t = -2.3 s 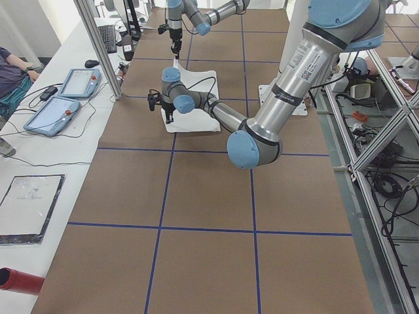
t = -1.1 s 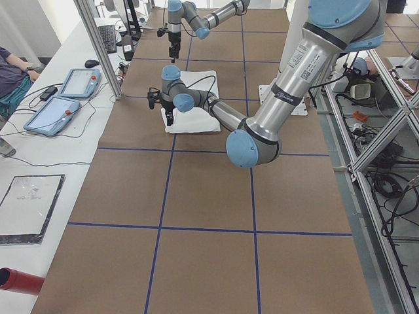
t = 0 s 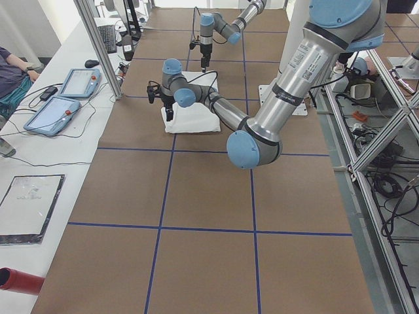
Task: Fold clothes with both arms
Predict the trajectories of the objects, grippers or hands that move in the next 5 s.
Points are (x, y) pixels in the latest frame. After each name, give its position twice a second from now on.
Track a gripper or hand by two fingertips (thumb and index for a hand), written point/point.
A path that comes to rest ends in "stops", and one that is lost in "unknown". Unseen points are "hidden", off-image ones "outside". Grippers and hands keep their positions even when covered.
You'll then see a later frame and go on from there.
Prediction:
white cloth: (191, 102) (191, 102) (191, 102) (192, 101) (197, 95) (207, 89) (219, 84) (230, 79) stops
hand on the right: (36, 76)/(34, 81) (36, 76)/(34, 81) (36, 76)/(34, 81) (36, 76)/(34, 81) (36, 76)/(34, 81) (36, 76)/(34, 81) (36, 76)/(34, 81) (36, 76)/(34, 81) (36, 76)/(34, 81) (21, 63)/(21, 63) (5, 47)/(7, 43)
robot's left gripper: (168, 121)/(166, 108) (168, 121)/(166, 108) (168, 121)/(165, 108) (167, 122)/(165, 108) (167, 121)/(165, 107) (168, 119)/(165, 105) (168, 116)/(166, 102) (169, 113)/(166, 100) (181, 110)/(178, 96) (212, 104)/(207, 92) (238, 105)/(230, 94)
robot's right gripper: (205, 73)/(209, 68) (213, 75)/(215, 69) (213, 76)/(215, 72) (214, 74)/(214, 74) (219, 67)/(219, 67) (234, 63)/(234, 63) (253, 60)/(253, 59) (266, 61)/(265, 60) (255, 62)/(254, 58) (232, 52)/(232, 48) (222, 50)/(223, 47)

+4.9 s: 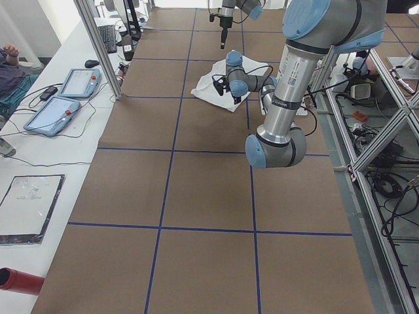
white cloth: (230, 80) (230, 80) (230, 80) (229, 80) (229, 80) (223, 83) (213, 88) (198, 96) (193, 98) stops
hand on the right: (6, 50)/(8, 46) (3, 36)/(4, 31) (1, 24)/(1, 18) outside outside outside outside outside (1, 33)/(1, 30) (1, 41)/(0, 38) (1, 47)/(0, 44)
robot's left gripper: (234, 104)/(227, 93) (241, 109)/(234, 99) (239, 111)/(232, 102) (237, 112)/(232, 105) (232, 107)/(232, 107) (218, 106)/(217, 106) (191, 106)/(191, 106) (161, 109)/(161, 109) (149, 108)/(149, 104) (147, 112)/(147, 99) (162, 118)/(162, 104)
robot's right gripper: (223, 50)/(223, 46) (221, 50)/(222, 47) (221, 50)/(222, 47) (221, 51)/(222, 47) (221, 51)/(222, 47) (221, 51)/(222, 47) (221, 51)/(221, 48) (220, 51)/(221, 48) (220, 52)/(221, 48) (218, 54)/(218, 51) (216, 63)/(215, 57)

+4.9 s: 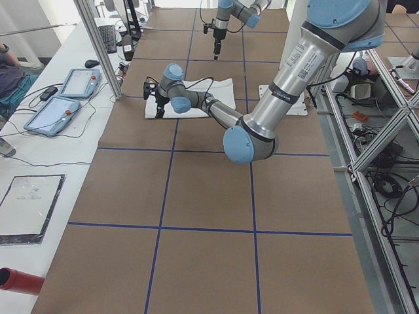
hand on the right: (1, 47)/(0, 44) outside outside (0, 32)/(0, 29) (0, 27)/(1, 24) (1, 22)/(1, 19) (1, 19)/(2, 15) (0, 20)/(2, 16) (1, 21)/(2, 17) stops
robot's left gripper: (158, 118)/(158, 104) (176, 114)/(176, 100) (184, 112)/(184, 98) (186, 113)/(186, 99) (188, 113)/(188, 99) (190, 112)/(190, 98) (191, 110)/(190, 96) (193, 109)/(192, 95) (201, 109)/(199, 95) (226, 108)/(221, 95) (236, 113)/(229, 101)
robot's right gripper: (216, 61)/(215, 55) (218, 78)/(216, 69) (221, 86)/(218, 77) (223, 87)/(219, 78) (223, 87)/(220, 78) (222, 86)/(218, 76) (220, 81)/(216, 72) (220, 76)/(216, 66) (217, 70)/(213, 62) stops

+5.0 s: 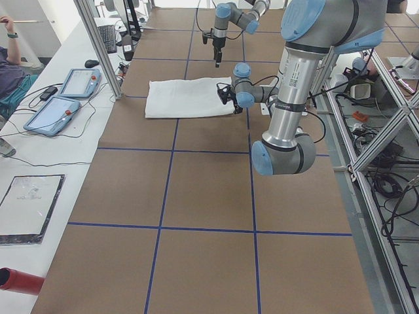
hand on the right: (4, 22)/(3, 18) (8, 22)/(6, 19) (11, 23)/(9, 19) stops
hand on the left: outside outside (5, 52)/(11, 58) (12, 64)/(17, 69) (18, 75)/(22, 79) (12, 69)/(17, 74) (6, 63)/(11, 69) (5, 61)/(9, 67) (5, 60)/(10, 67) (6, 60)/(10, 66) (3, 62)/(7, 67)
robot's left gripper: (236, 113)/(229, 102) (235, 115)/(229, 105) (234, 115)/(230, 108) (234, 115)/(230, 109) (230, 110)/(230, 110) (229, 107)/(229, 107) stops
robot's right gripper: (217, 68)/(216, 61) (217, 68)/(216, 61) (217, 68)/(216, 60) (217, 67)/(215, 60) (217, 67)/(216, 60) (221, 72)/(224, 66) (222, 79)/(228, 72) (224, 83)/(232, 77) (227, 86)/(235, 80) stops

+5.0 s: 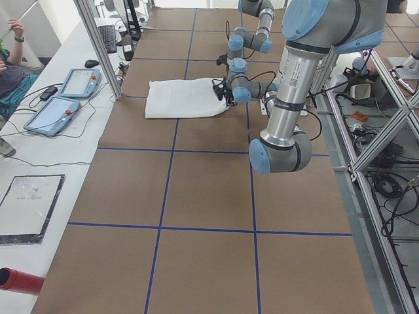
white cloth: (189, 98) (189, 98) (189, 98) (189, 98) (189, 98) (189, 98) (197, 98) (205, 97) (213, 97) stops
robot's left gripper: (227, 106)/(227, 105) (227, 106)/(227, 105) (227, 106)/(227, 105) (227, 106)/(227, 105) (226, 106)/(226, 105) (226, 106)/(225, 106) (226, 104)/(226, 104) (235, 95)/(235, 95) (256, 86)/(256, 85) (256, 85)/(256, 84) (235, 86)/(235, 86)
robot's right gripper: (227, 89)/(235, 82) (227, 89)/(235, 82) (228, 89)/(235, 82) (229, 89)/(236, 83) (230, 89)/(235, 85) (232, 87)/(232, 87) (232, 85)/(232, 84) (239, 76)/(240, 76) (253, 67)/(254, 67) (248, 68)/(249, 67) (231, 66)/(231, 66)

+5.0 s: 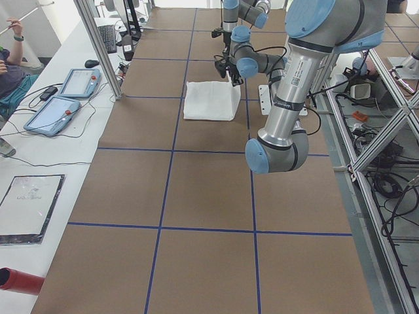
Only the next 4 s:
robot's left gripper: (233, 86)/(233, 86) (217, 90)/(217, 90) (206, 95)/(206, 94) (200, 100)/(200, 99) (197, 102)/(197, 102) (196, 102)/(196, 101) (191, 106)/(187, 98) (189, 110)/(183, 97) (179, 119)/(178, 105)
robot's right gripper: (230, 66)/(230, 66) (216, 69)/(217, 69) (205, 71)/(206, 71) (201, 75)/(201, 74) (200, 76)/(200, 75) (198, 76)/(199, 76) (193, 73)/(197, 71) (189, 69)/(196, 64) (181, 51)/(185, 45)

